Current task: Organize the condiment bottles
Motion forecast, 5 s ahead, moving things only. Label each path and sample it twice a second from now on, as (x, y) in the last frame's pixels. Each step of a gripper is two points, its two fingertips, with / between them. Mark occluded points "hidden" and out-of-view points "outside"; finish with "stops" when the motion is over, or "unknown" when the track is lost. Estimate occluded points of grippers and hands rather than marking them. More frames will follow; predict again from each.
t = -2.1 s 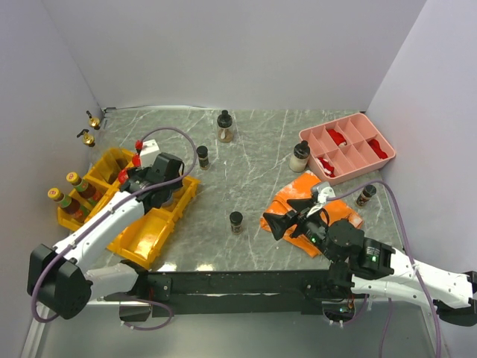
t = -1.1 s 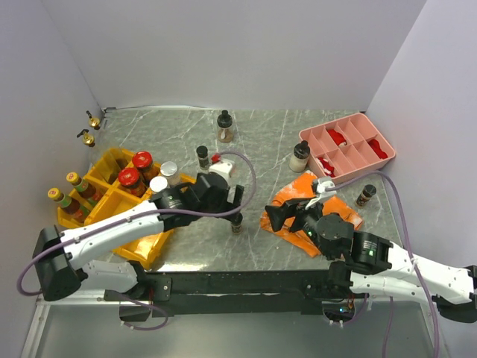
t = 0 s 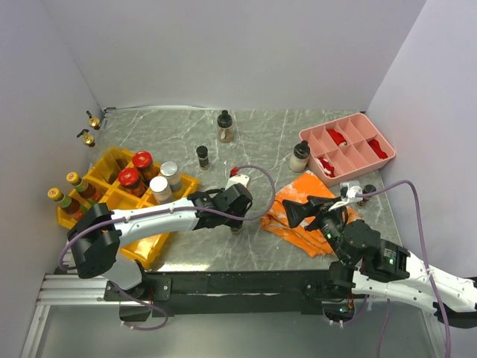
small spice jar with black cap: (236, 222) hidden hidden hidden hidden hidden (119, 214) (116, 222) (116, 222) hidden hidden
robot's left gripper: (230, 215)/(240, 219) (214, 182)/(227, 181) (137, 147)/(147, 138) (108, 185)/(116, 175) (112, 200)/(118, 190) (118, 204)/(125, 194) (112, 206)/(124, 185) (104, 206)/(113, 182) (105, 219)/(102, 204) (104, 233)/(98, 219) (107, 230)/(101, 216)
robot's right gripper: (283, 199)/(307, 196) (283, 200)/(307, 196) (284, 201)/(307, 197) (286, 202)/(310, 198) (288, 202)/(311, 198) (291, 204)/(313, 200) (285, 205)/(308, 201) (278, 208)/(301, 202) (274, 208)/(297, 201) (267, 205)/(290, 198) (263, 206)/(287, 198)

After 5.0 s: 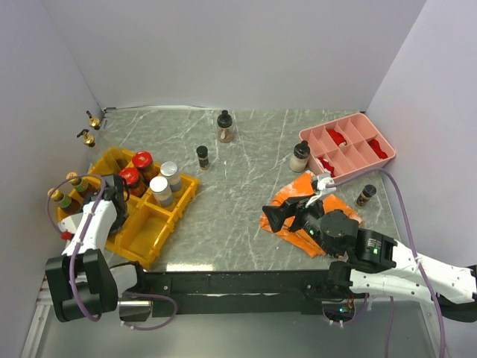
robot's left gripper: (107, 230)/(101, 216) (107, 230)/(101, 217) (109, 228)/(104, 219) (112, 228)/(106, 216) (115, 230)/(111, 222) (113, 235)/(108, 224) stops

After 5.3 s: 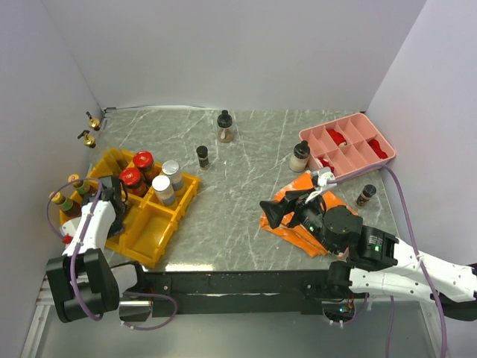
small spice jar with black cap: (116, 224) (118, 221) (120, 219) (122, 217) stops
robot's left gripper: (112, 232)/(105, 219) (113, 231)/(107, 221) (112, 231)/(108, 224) (110, 228)/(109, 228) (97, 224)/(94, 209) (87, 189)/(108, 172) (95, 189)/(117, 183) (110, 186)/(123, 184) (109, 187)/(123, 180) (99, 189)/(104, 179) (105, 216)/(106, 202)
robot's right gripper: (261, 201)/(285, 192) (258, 200)/(282, 191) (257, 199)/(282, 190) (257, 200)/(281, 190) (262, 199)/(285, 189) (266, 205)/(288, 192) (255, 219)/(274, 201) (258, 221)/(275, 202) (256, 220)/(274, 202) (252, 220)/(271, 202) (240, 215)/(261, 198)

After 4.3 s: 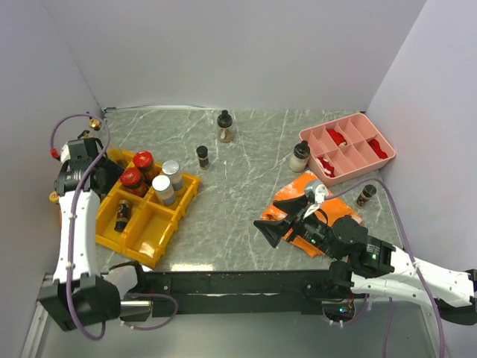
clear glass bottle with gold spout: (99, 153) (99, 153) (100, 152) (96, 152) (90, 153) (84, 154) (78, 155) stops
robot's left gripper: (111, 185)/(120, 173) (104, 212)/(105, 199) (113, 224)/(116, 209) (110, 209)/(118, 196) (108, 204)/(120, 192) (101, 191)/(119, 185) (110, 196)/(124, 197) (115, 204)/(128, 204) (119, 208)/(132, 208) (120, 210)/(129, 210) (115, 205)/(124, 206)
robot's right gripper: (254, 220)/(272, 202) (243, 216)/(264, 198) (239, 211)/(263, 195) (240, 209)/(263, 193) (244, 212)/(265, 193) (250, 211)/(270, 192) stops

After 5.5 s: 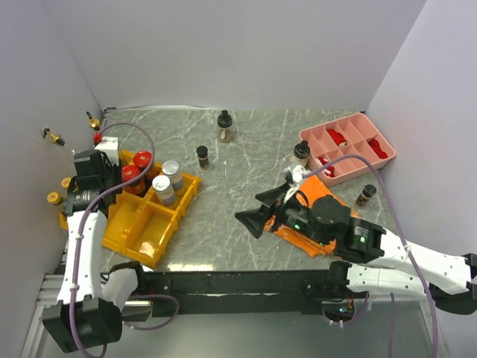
small spice jar with black cap: hidden hidden hidden hidden hidden (156, 145) (160, 138) (160, 137) (161, 137) (137, 128) (113, 154)
robot's left gripper: (107, 181)/(117, 181) (119, 171)/(129, 172) (140, 169)/(148, 173) (144, 170)/(152, 174) (144, 168)/(153, 172) (130, 152)/(156, 159) (140, 146)/(161, 156) (142, 144)/(157, 152) (146, 148)/(155, 153) (127, 138)/(139, 140) (96, 171)/(109, 167)
robot's right gripper: (237, 213)/(256, 195) (202, 169)/(223, 159) (153, 158)/(171, 148) (142, 171)/(157, 164) (146, 164)/(152, 162) (157, 141)/(161, 142) (172, 127)/(171, 130) (174, 126)/(172, 130) (175, 130)/(170, 136) (186, 151)/(185, 159) (216, 176)/(227, 172)

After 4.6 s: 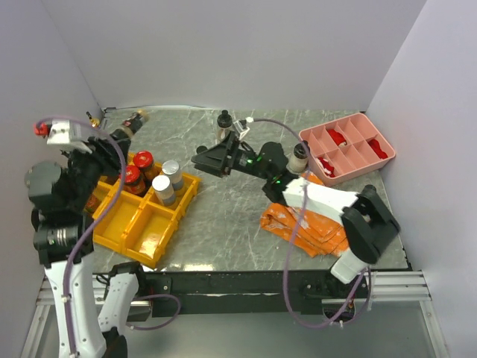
small spice jar with black cap: (130, 126) (108, 161) hidden hidden (118, 200) (117, 200) (119, 201) (121, 202) stops
robot's left gripper: (116, 138)/(129, 138) (94, 173)/(108, 169) (95, 185)/(108, 180) (107, 194)/(117, 186) (110, 201)/(118, 192) (112, 204)/(121, 195) (118, 207)/(126, 199) (118, 208)/(127, 201) (111, 210)/(131, 194) (92, 177)/(110, 159) (52, 154)/(63, 134)
robot's right gripper: (192, 158)/(195, 164) (221, 182)/(233, 176) (227, 189)/(241, 182) (232, 188)/(246, 180) (235, 188)/(249, 179) (239, 185)/(254, 177) (241, 182)/(257, 173) (243, 181)/(259, 172) (248, 183)/(262, 172) (250, 184)/(264, 172) (250, 180)/(266, 170)

